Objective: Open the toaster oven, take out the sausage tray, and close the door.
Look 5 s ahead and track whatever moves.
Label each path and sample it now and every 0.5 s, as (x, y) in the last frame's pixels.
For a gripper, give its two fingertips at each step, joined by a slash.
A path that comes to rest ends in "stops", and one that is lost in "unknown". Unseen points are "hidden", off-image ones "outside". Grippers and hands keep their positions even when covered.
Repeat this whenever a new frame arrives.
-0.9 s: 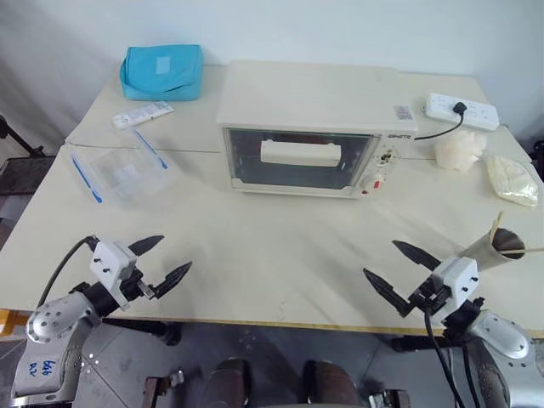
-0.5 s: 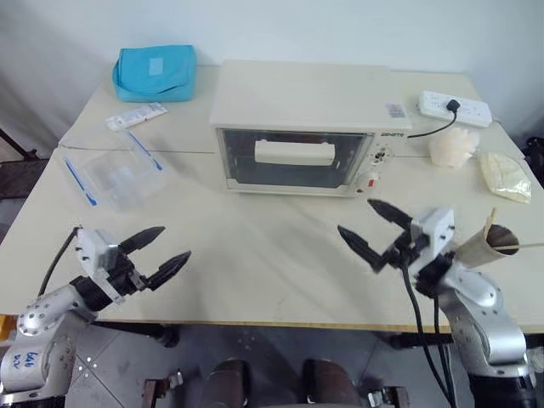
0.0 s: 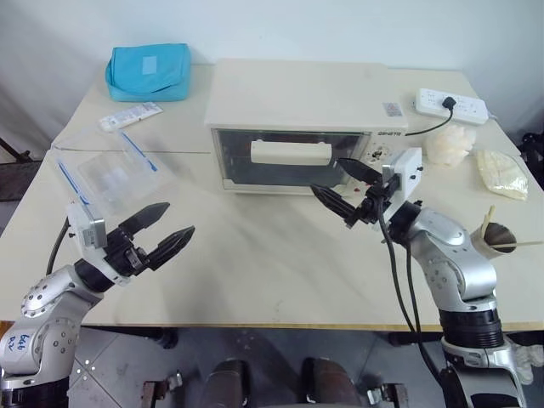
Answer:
glass toaster oven door with white handle: (289, 158) (287, 170) (285, 182) (289, 200) (281, 222) (283, 222) (278, 222) (275, 221) (271, 223) (268, 224) (266, 223)
metal baking tray: (286, 140) (285, 140) (284, 140) (288, 139) (282, 140) (284, 140) (278, 139) (275, 139) (270, 140) (267, 143) (266, 156)
long red sausage: (272, 148) (271, 148) (270, 148) (274, 148) (268, 149) (270, 148) (266, 148) (262, 147) (257, 148) (253, 153) (252, 171)
medium red sausage: (298, 141) (297, 141) (296, 142) (299, 143) (294, 143) (295, 142) (290, 142) (288, 141) (283, 142) (281, 147) (280, 164)
short red sausage: hidden hidden hidden (298, 134) (292, 134) (293, 134) (288, 133) (284, 133) (280, 134) (278, 139) (277, 146)
left gripper: (170, 203)/(195, 226) (191, 188)/(208, 203) (213, 173)/(221, 180) (236, 175)/(240, 178) (246, 218)/(248, 222) (231, 220)/(238, 228) (193, 207)/(218, 229) (191, 201)/(219, 226) (201, 174)/(228, 200) (209, 152)/(235, 178) (211, 145)/(235, 171)
right gripper: (310, 185)/(337, 159) (306, 209)/(332, 178) (301, 234)/(327, 196) (305, 259)/(328, 219) (390, 273)/(427, 245) (309, 222)/(337, 183) (295, 163)/(304, 148) (292, 153)/(295, 148) (290, 155)/(292, 151) (289, 160)/(291, 156) (289, 180)/(291, 175)

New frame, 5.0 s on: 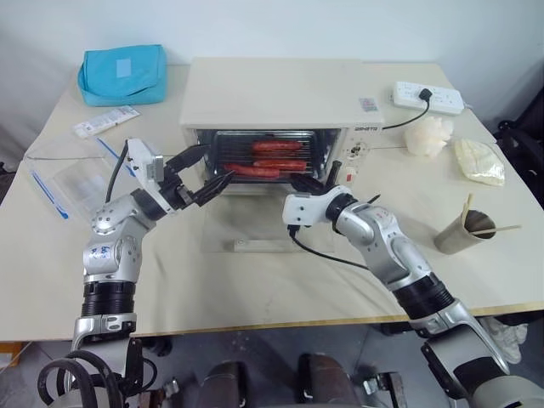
glass toaster oven door with white handle: (266, 223) (270, 221) (273, 221) (275, 221) (277, 221) (277, 220) (276, 220) (277, 216) (285, 173) (284, 156) (290, 156)
metal baking tray: (266, 156) (271, 192) (267, 199) (262, 206) (257, 215) (206, 220) (156, 224) (110, 226) (122, 233) (191, 240) (269, 245)
long red sausage: (252, 171) (256, 209) (252, 218) (248, 227) (244, 236) (202, 241) (161, 245) (122, 246) (130, 254) (185, 264) (253, 267)
medium red sausage: (280, 164) (286, 203) (283, 209) (280, 214) (277, 220) (229, 217) (182, 213) (137, 207) (151, 215) (215, 234) (285, 257)
short red sausage: (277, 146) (284, 183) (278, 187) (272, 191) (265, 196) (212, 202) (160, 208) (110, 209) (114, 207) (185, 211) (274, 227)
left gripper: (211, 145)/(235, 171) (210, 143)/(231, 167) (217, 165)/(230, 183) (224, 187)/(228, 199) (229, 207)/(226, 214) (180, 220)/(181, 227) (131, 232)/(135, 240) (87, 240)/(95, 248) (97, 243)/(105, 252) (161, 241)/(166, 249) (240, 238)/(240, 244)
right gripper: (289, 180)/(291, 175) (298, 220)/(296, 214) (297, 226)/(294, 219) (296, 231)/(293, 225) (295, 237)/(291, 231) (307, 240)/(306, 235) (320, 243)/(320, 239) (325, 242)/(326, 239) (332, 190)/(335, 185) (364, 240)/(377, 213) (388, 287)/(412, 247)

